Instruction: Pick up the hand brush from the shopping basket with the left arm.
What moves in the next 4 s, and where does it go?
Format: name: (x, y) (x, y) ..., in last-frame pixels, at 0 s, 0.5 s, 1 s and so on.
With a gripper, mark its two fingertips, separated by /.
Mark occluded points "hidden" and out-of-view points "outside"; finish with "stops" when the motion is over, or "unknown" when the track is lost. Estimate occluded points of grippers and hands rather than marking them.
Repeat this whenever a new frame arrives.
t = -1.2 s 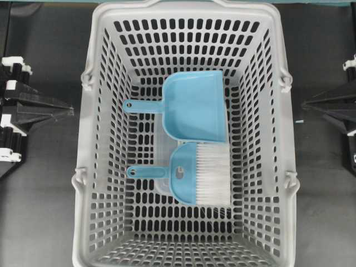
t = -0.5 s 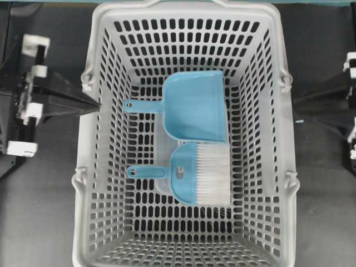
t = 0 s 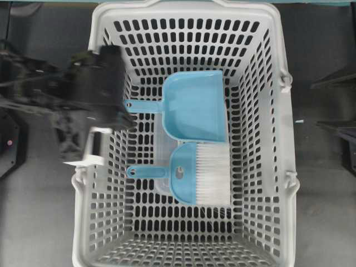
blue hand brush with white bristles: (187, 173) (187, 173) (187, 173) (187, 173) (187, 172) (188, 169) (194, 168) (195, 146) (192, 131)
robot's left gripper: (134, 124)/(134, 128) (149, 127)/(146, 170) (149, 150)/(145, 190) (148, 152)/(145, 191) (148, 158)/(147, 187) (150, 162)/(150, 177) (155, 161)/(152, 177) (143, 130)/(142, 149) (141, 126)/(141, 144)
robot's right gripper: (327, 137)/(325, 88) (336, 139)/(333, 90) (333, 141)/(331, 93) (331, 143)/(329, 96) (331, 143)/(329, 96) (330, 144)/(327, 98) stops

